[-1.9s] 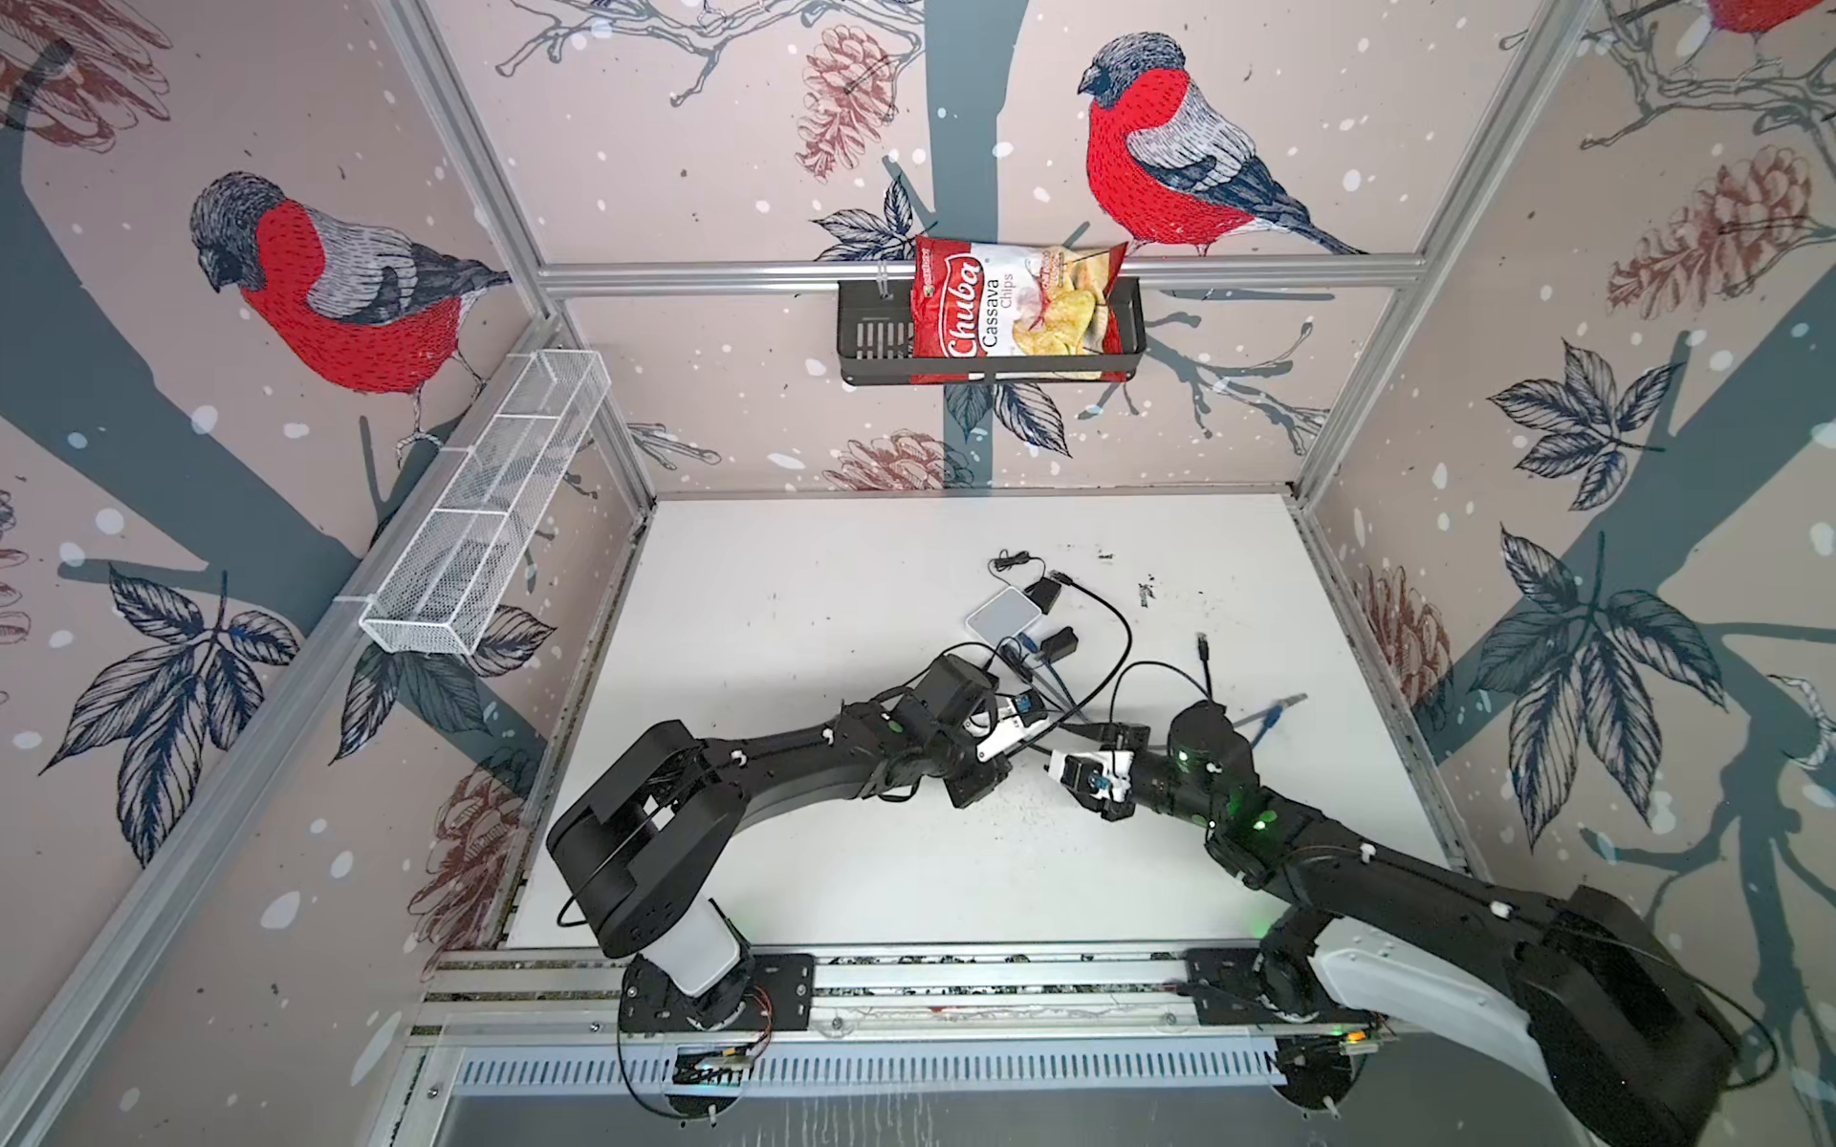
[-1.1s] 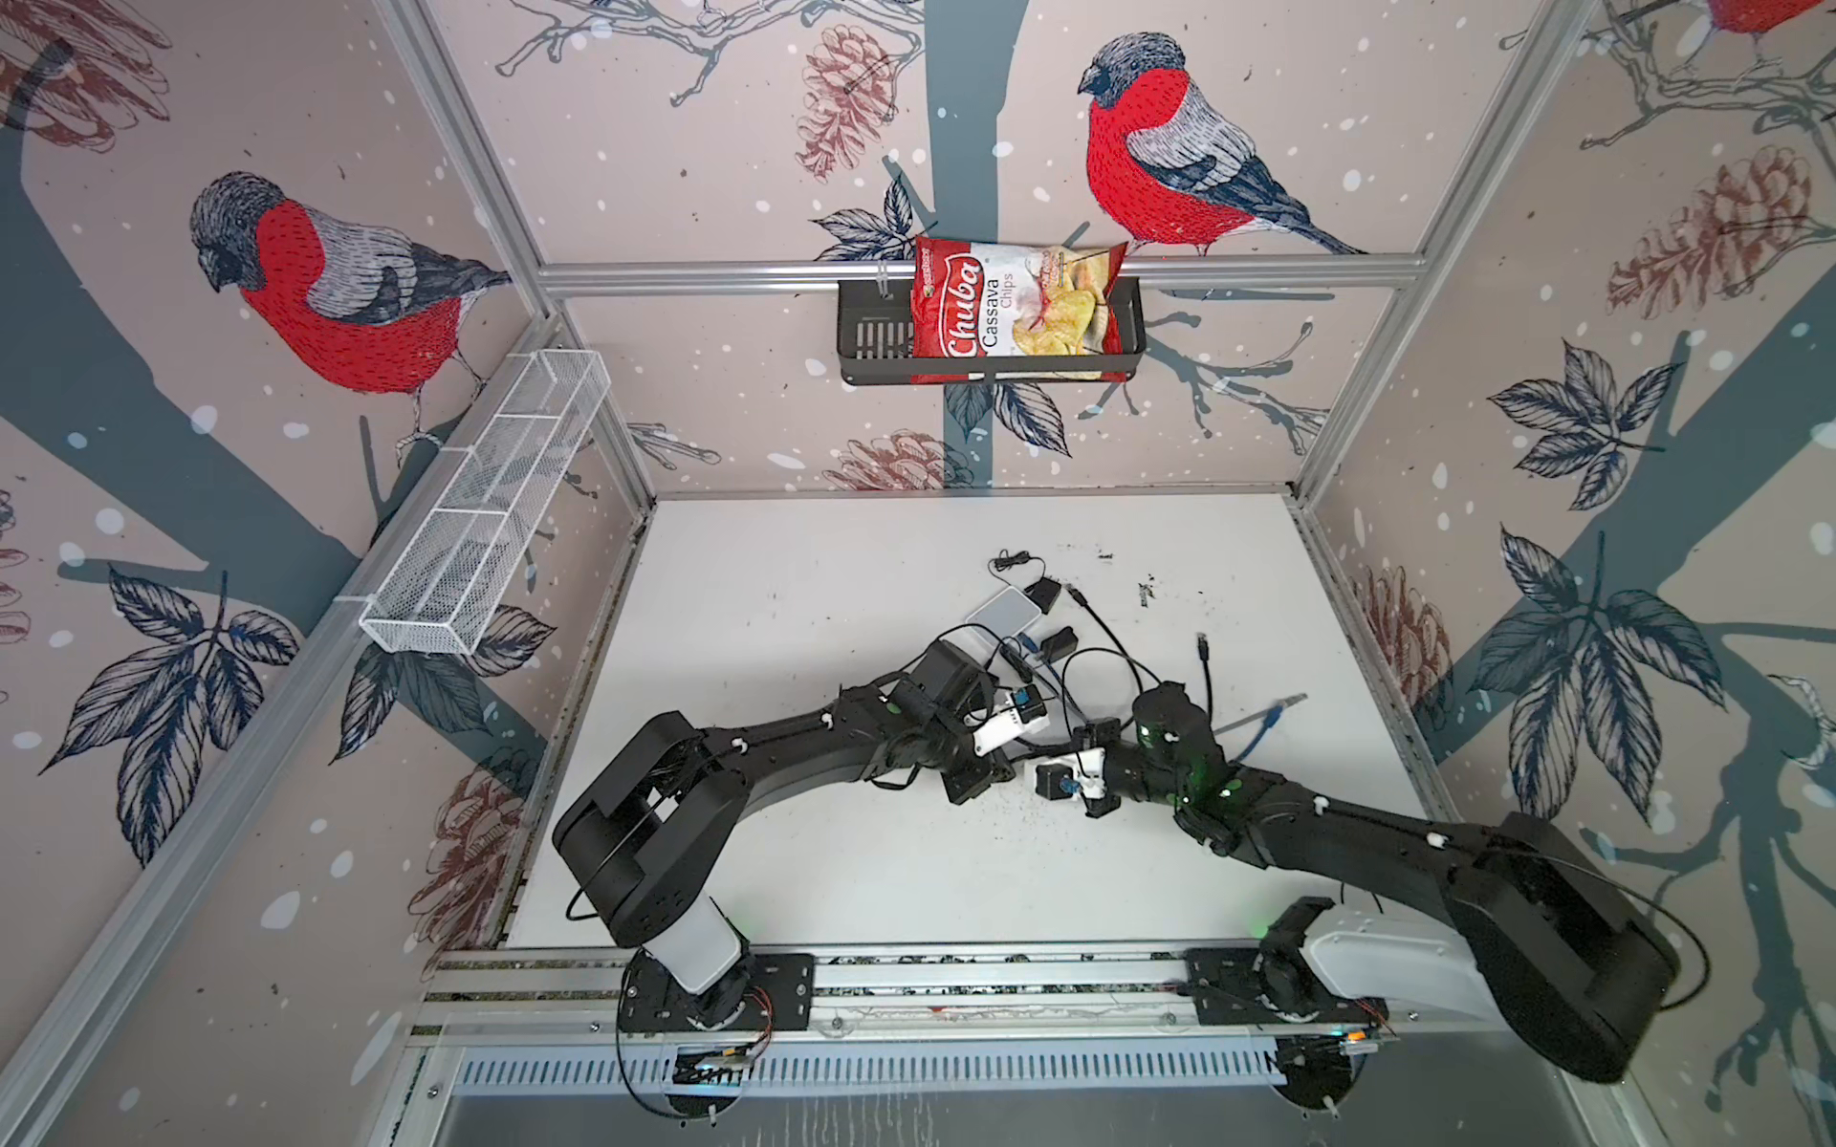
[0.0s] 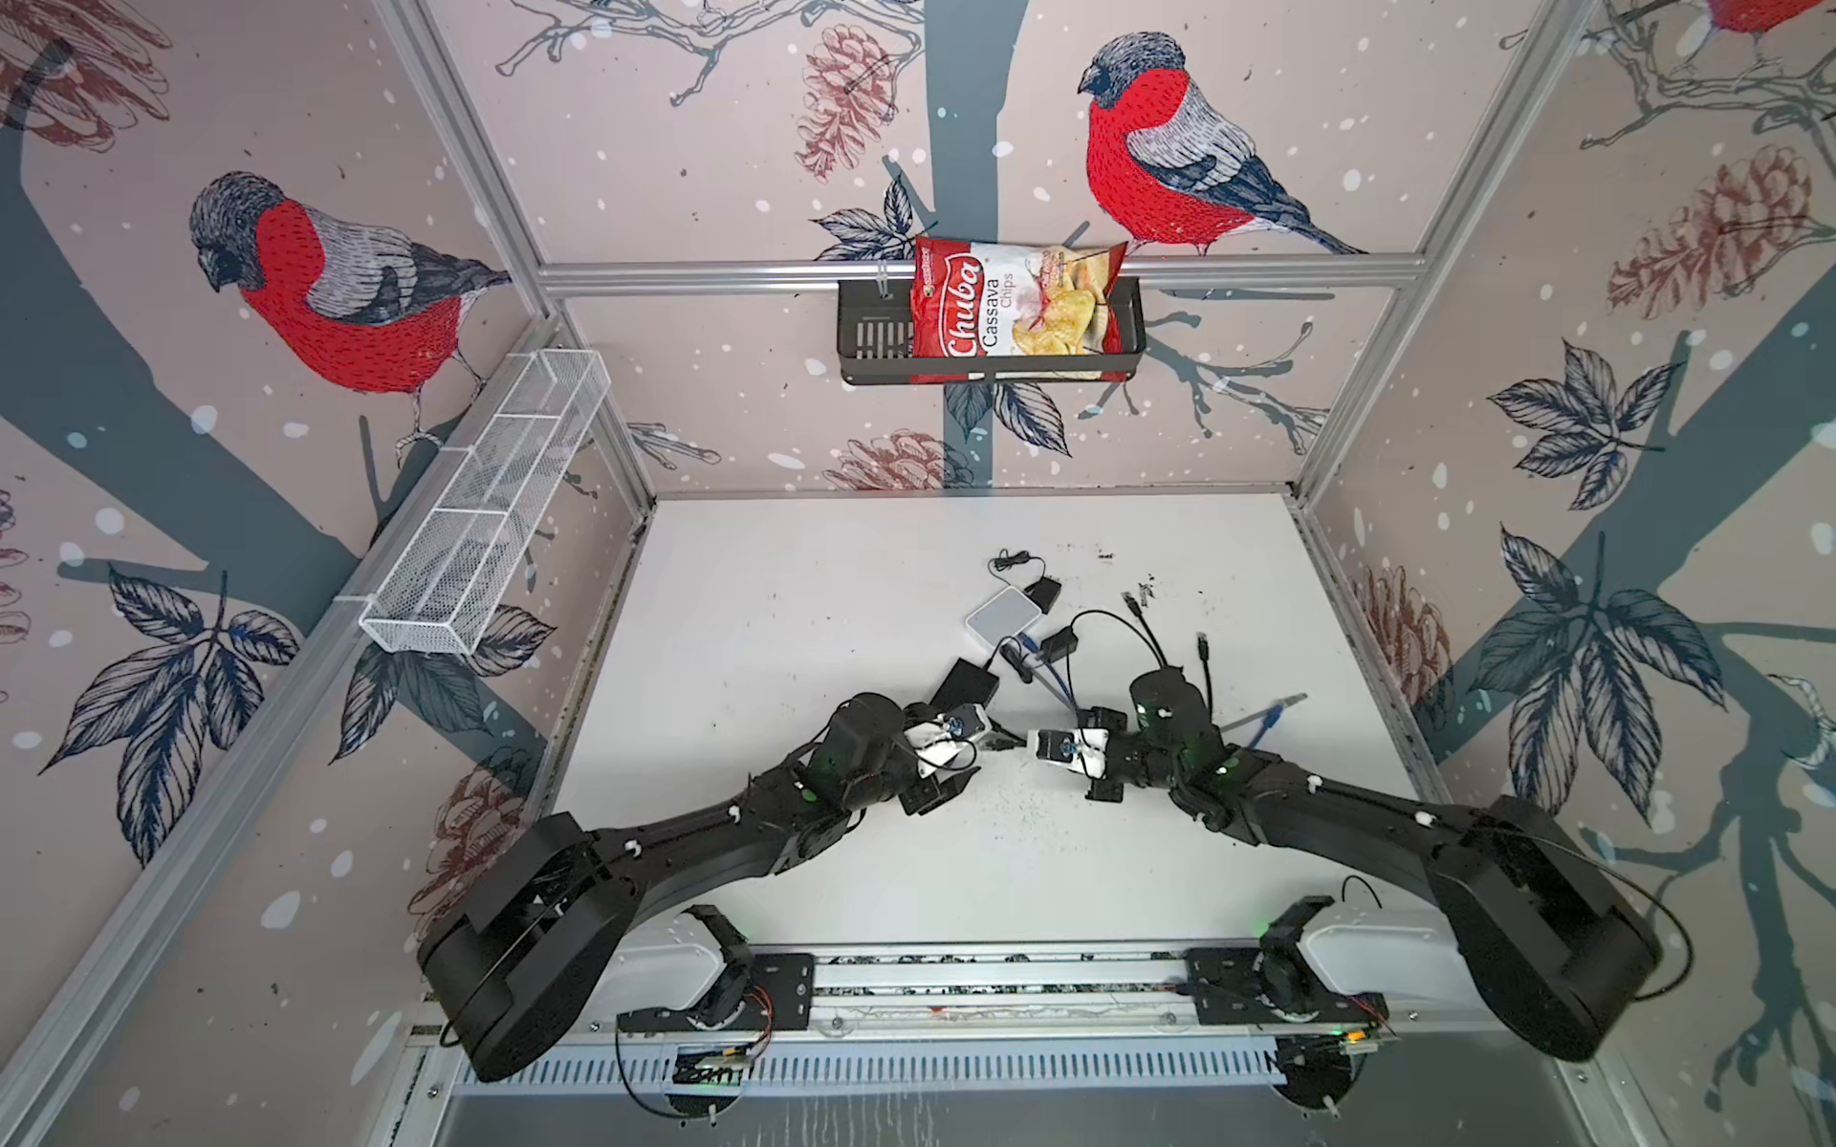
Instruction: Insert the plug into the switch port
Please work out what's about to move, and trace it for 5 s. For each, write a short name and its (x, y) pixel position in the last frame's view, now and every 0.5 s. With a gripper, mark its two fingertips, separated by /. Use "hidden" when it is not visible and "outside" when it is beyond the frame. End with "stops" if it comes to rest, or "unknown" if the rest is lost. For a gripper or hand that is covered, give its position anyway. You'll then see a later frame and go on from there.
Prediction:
robot's left gripper: (952, 717)/(976, 766) (958, 708)/(976, 759) (973, 737)/(980, 774) (976, 736)/(982, 767) (978, 740)/(982, 760) (979, 744)/(981, 755) stops
robot's right gripper: (1040, 749)/(1040, 745) (1040, 750)/(1040, 746) (1037, 750)/(1038, 746) (1034, 748)/(1035, 744) (1032, 756)/(1032, 752) (1033, 756)/(1033, 752) (1028, 781)/(1028, 757) (1000, 772)/(1001, 750) (992, 777)/(992, 758) (993, 781)/(994, 759) (1006, 778)/(1008, 755)

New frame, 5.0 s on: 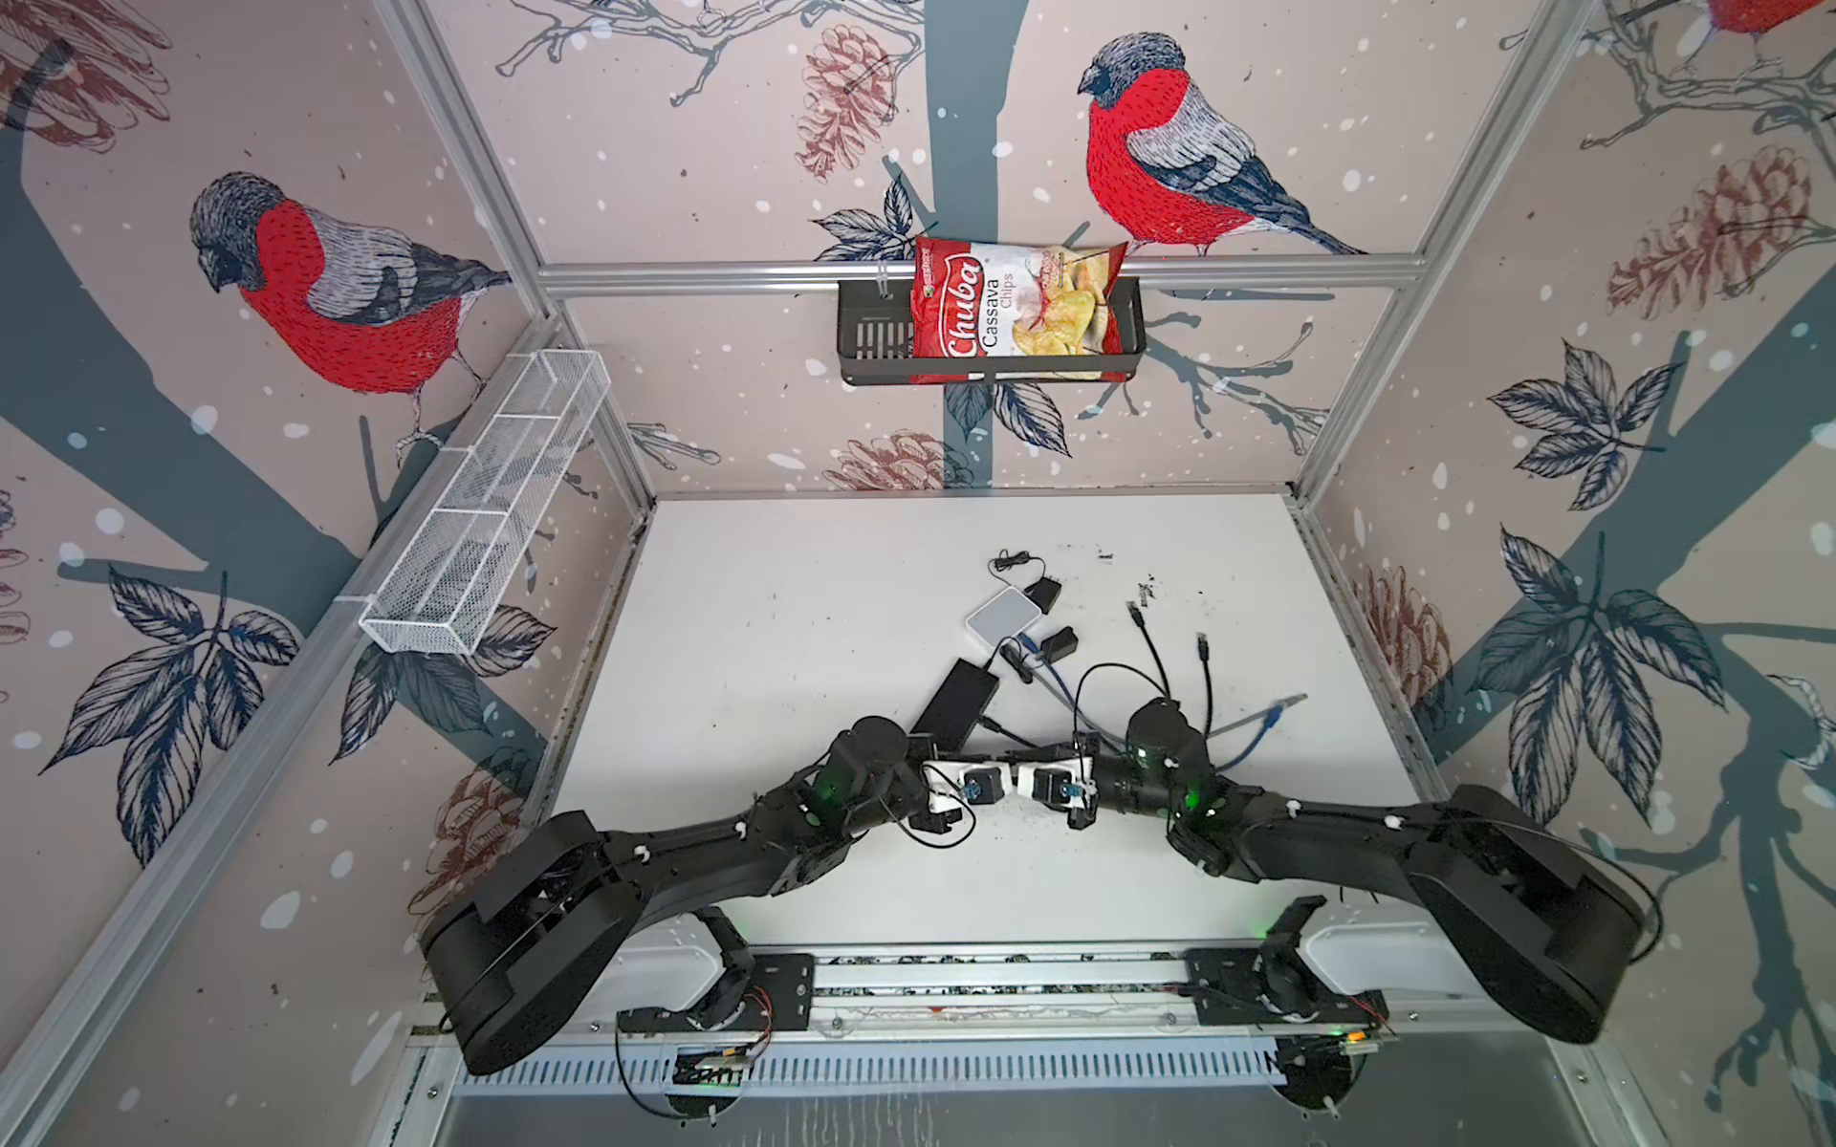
black cable with plug: (1142, 700) (1142, 704) (1142, 707) (1150, 719) (1156, 725) stops
robot's left gripper: (987, 757)/(989, 767) (989, 759)/(991, 769) (989, 760)/(990, 770) (952, 708)/(973, 759) (906, 647)/(956, 686) (919, 670)/(966, 691) (930, 688)/(974, 704) stops
robot's right gripper: (1006, 778)/(1008, 755) (1001, 774)/(1003, 754) (998, 773)/(998, 762) (1001, 776)/(1003, 766) (990, 768)/(994, 759) (980, 766)/(983, 757) stops

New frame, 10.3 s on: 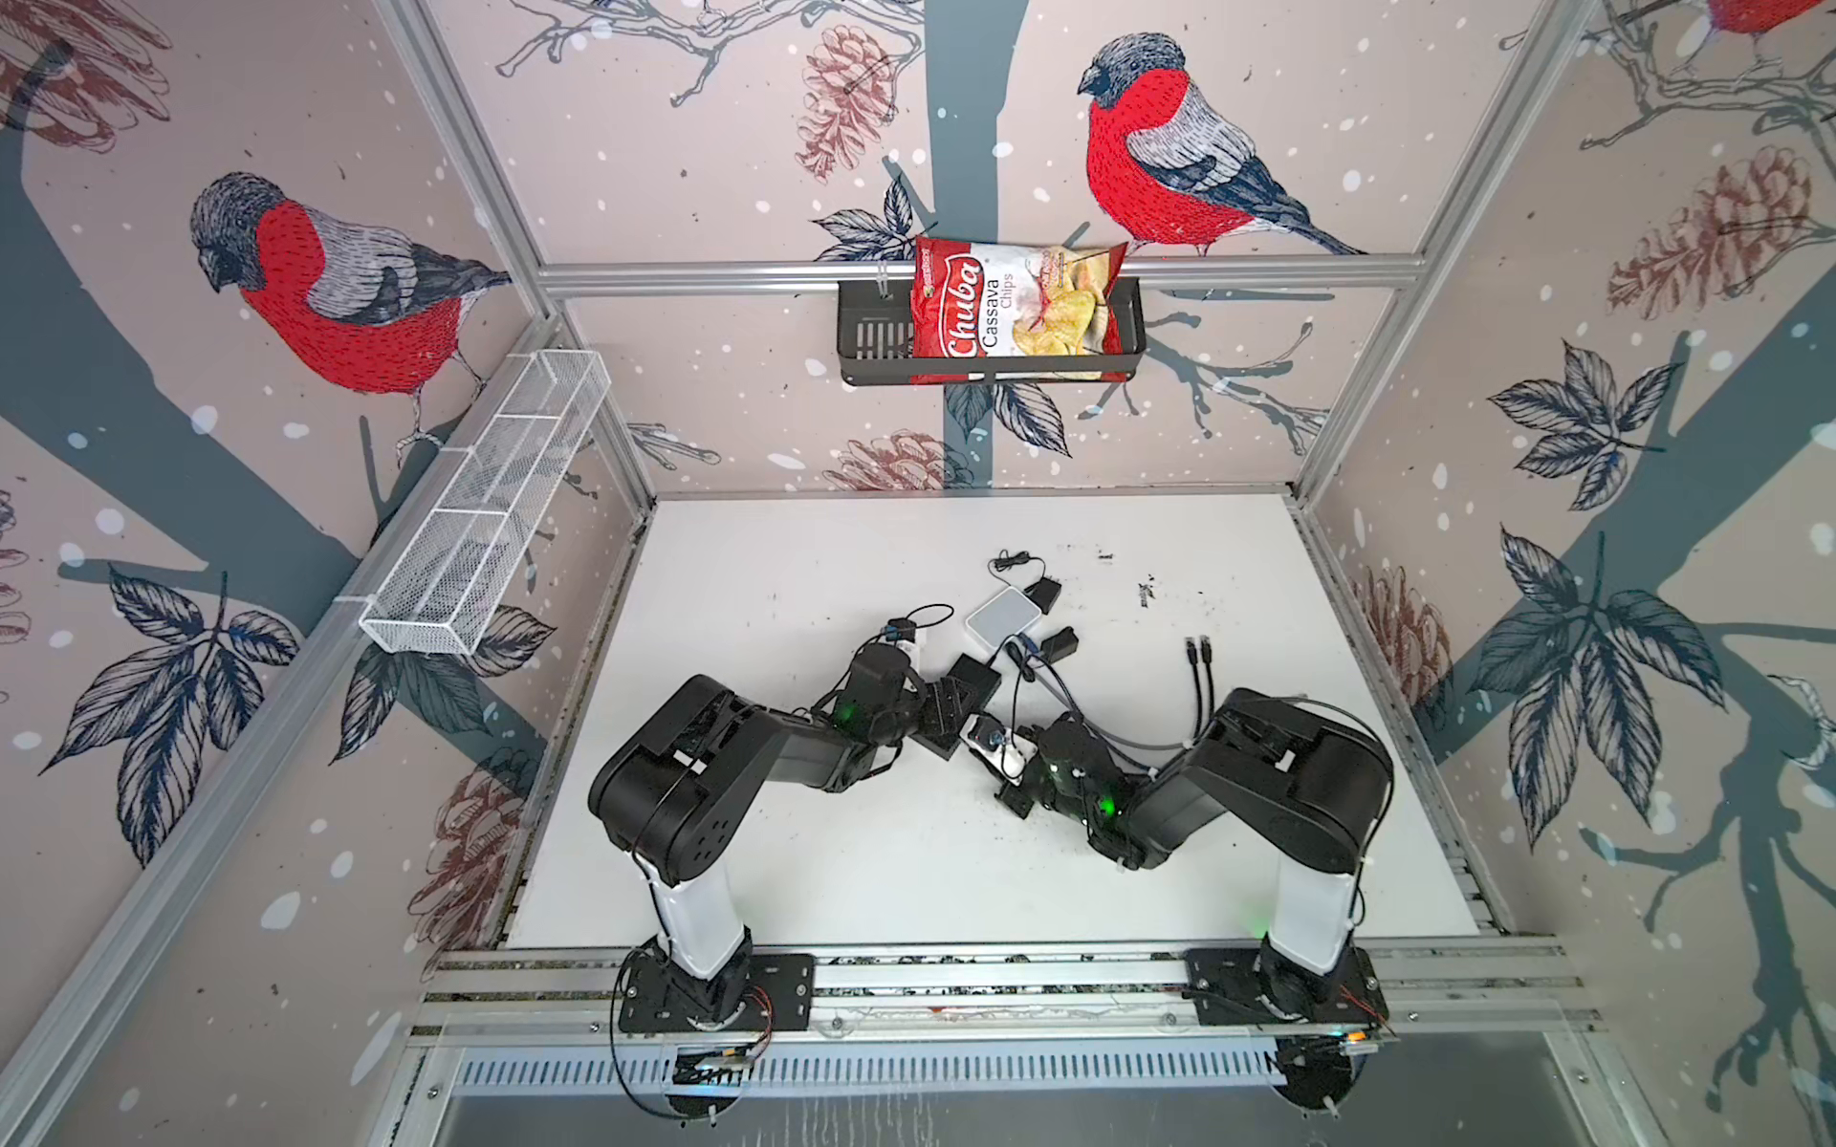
black network switch: (958, 703) (955, 700) (955, 693) (955, 687) (953, 682) (956, 683) (963, 688) (971, 694) (982, 702) (994, 711) (1000, 716)
black cable with plug: (1162, 731) (1162, 731) (1163, 731) (1164, 731) (1165, 731) (1167, 732) (1171, 733) (1176, 735) (1182, 739) (1190, 743) (1195, 747)
robot's left gripper: (936, 694)/(975, 692) (931, 696)/(973, 694) (932, 695)/(970, 692) (935, 689)/(973, 689) (937, 683)/(974, 685) (942, 687)/(980, 694) (943, 682)/(981, 690) (957, 690)/(994, 699) (962, 695)/(998, 705) (974, 706)/(1008, 716) (980, 709)/(1013, 719)

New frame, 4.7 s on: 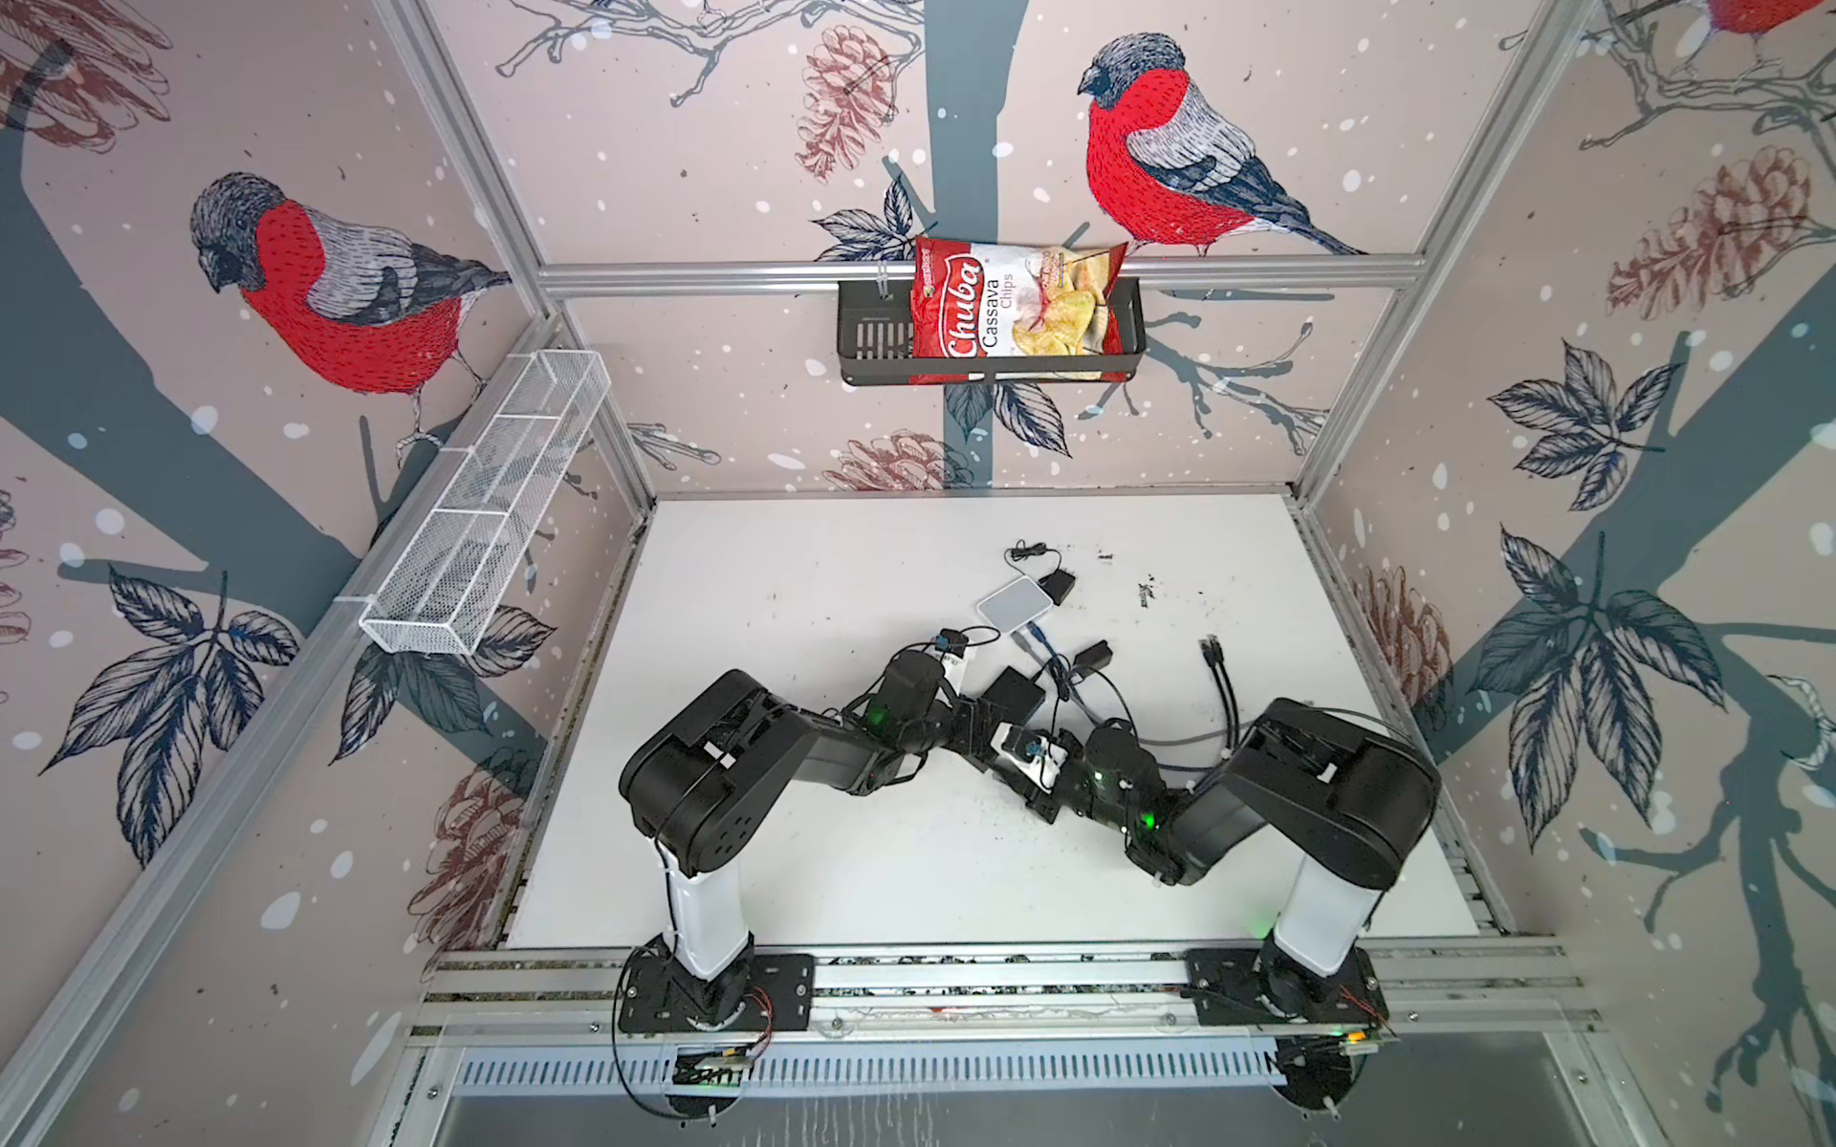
robot's right gripper: (987, 763)/(1000, 737) (1001, 773)/(1010, 750) (1008, 809)/(1015, 787) (1009, 799)/(1015, 779) (1011, 795)/(1018, 773) (1004, 793)/(1009, 777) (995, 784)/(1003, 762) (996, 760)/(1002, 736) (1024, 807)/(1023, 782) stops

